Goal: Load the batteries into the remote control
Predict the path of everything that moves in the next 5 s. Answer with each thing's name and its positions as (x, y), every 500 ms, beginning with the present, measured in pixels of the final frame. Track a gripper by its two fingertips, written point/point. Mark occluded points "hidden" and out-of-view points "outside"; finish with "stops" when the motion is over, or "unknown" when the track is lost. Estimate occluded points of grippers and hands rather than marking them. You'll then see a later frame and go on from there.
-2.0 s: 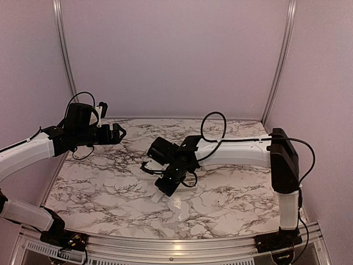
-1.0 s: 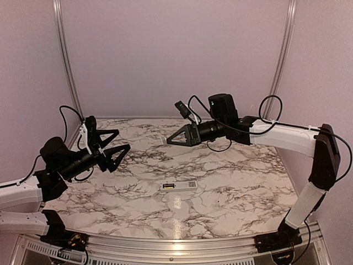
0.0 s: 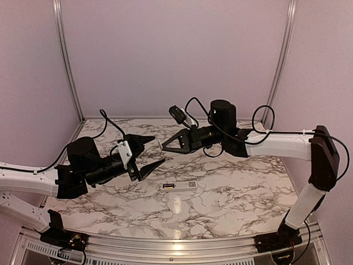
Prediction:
white battery cover: (160, 145) (159, 145) (159, 143) (160, 143) (164, 154) (167, 159) (167, 158) (169, 146) (170, 137) (169, 137) (166, 141)
robot's left gripper: (155, 138)/(165, 161) (157, 138)/(165, 154) (161, 140)/(165, 149) (162, 140)/(165, 148) (165, 154)/(167, 161) (168, 157)/(170, 164) (165, 155)/(170, 171) (138, 129)/(150, 144) (154, 136)/(156, 138) (158, 136)/(159, 137) (160, 134)/(160, 134)
robot's right gripper: (161, 148)/(161, 148) (160, 149)/(160, 149) (160, 149)/(160, 149) (174, 143)/(174, 146) (176, 153)/(177, 153) (169, 158)/(170, 158) (169, 161)/(169, 161) (180, 149)/(180, 149) (179, 136)/(179, 136) (178, 136)/(178, 136) (177, 138)/(176, 138)

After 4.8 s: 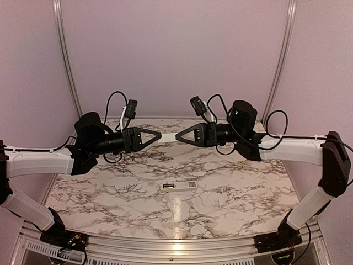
white battery cover: (168, 137) (164, 149) (160, 160) (159, 172) (159, 175) (160, 178) (163, 180) (166, 181) stops
robot's left gripper: (160, 135)/(160, 135) (158, 135)/(158, 135) (154, 155)/(155, 155) (154, 169)/(154, 168) (154, 171)/(154, 171) (155, 175)/(155, 174) (158, 178)/(158, 177) (161, 178)/(161, 177) stops
robot's right gripper: (176, 137)/(176, 137) (178, 140)/(179, 137) (183, 137)/(193, 121) (180, 177)/(184, 160) (177, 189)/(179, 174) (178, 194)/(179, 184) (178, 196)/(180, 182) (177, 172)/(182, 160) (175, 177)/(179, 167) (171, 179)/(175, 169) (170, 182)/(175, 172)

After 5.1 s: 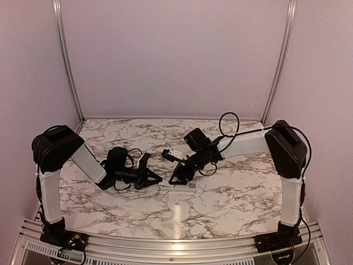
robot's left gripper: (161, 180)/(161, 180) (159, 181)/(160, 180) (155, 182)/(158, 179) (154, 183)/(156, 182) (158, 181)/(159, 181) (160, 183)/(160, 183) (159, 185)/(160, 184) (160, 184)/(160, 184) (161, 184)/(161, 184) (161, 183)/(161, 183) (157, 173)/(160, 172)
robot's right gripper: (170, 183)/(174, 174) (169, 184)/(174, 175) (169, 184)/(173, 175) (169, 185)/(173, 176) (169, 185)/(173, 177) (169, 185)/(173, 177) (169, 185)/(173, 178) (169, 185)/(172, 178) (169, 186)/(172, 178) (170, 185)/(174, 177) (176, 172)/(181, 163)

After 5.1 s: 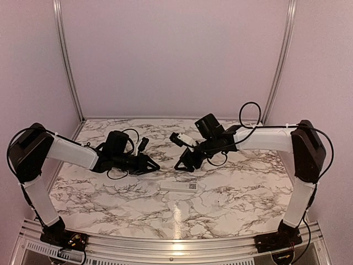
white battery cover: (168, 185) (168, 185) (169, 187) (171, 191) (170, 191) hidden hidden (165, 167) (166, 151) stops
white remote control: (179, 187) (179, 187) (179, 187) (179, 186) (179, 186) (179, 186) (177, 179) (173, 161) (176, 136) stops
robot's left gripper: (156, 170)/(159, 168) (158, 165)/(163, 164) (159, 173)/(163, 172) (156, 178)/(161, 177) (161, 178)/(175, 184) (170, 181)/(181, 191) (174, 186)/(179, 190) (169, 170)/(174, 174) (172, 140)/(173, 144) stops
robot's right gripper: (176, 168)/(181, 160) (188, 191)/(192, 184) (188, 198)/(193, 192) (186, 191)/(191, 185) (190, 163)/(201, 151) (212, 145)/(230, 138) (213, 153)/(230, 148) (206, 155)/(221, 147) (204, 129)/(207, 116) (185, 128)/(181, 117) (178, 124)/(175, 119)

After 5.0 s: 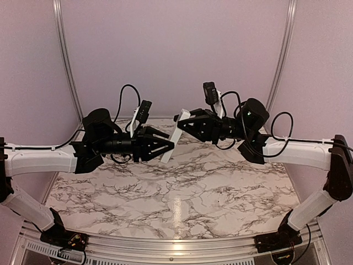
white remote control: (175, 136) (174, 140) (175, 150) (174, 156) (172, 158) (171, 157) (167, 155) (166, 162) (166, 169) (164, 173) (164, 173)
robot's left gripper: (174, 140)/(173, 145) (164, 131)/(168, 141) (137, 130)/(155, 134) (153, 151)/(165, 155) (167, 154)/(175, 156) (170, 154)/(173, 155) (165, 155)/(167, 155) (162, 167)/(165, 165) (165, 171)/(167, 170) (159, 172)/(167, 168) (150, 170)/(165, 165)
robot's right gripper: (178, 124)/(175, 119) (173, 122)/(172, 119) (167, 130)/(172, 130) (171, 142)/(177, 143) (169, 143)/(174, 145) (168, 143)/(173, 144) (176, 140)/(183, 143) (180, 147)/(187, 150) (179, 153)/(185, 155) stops

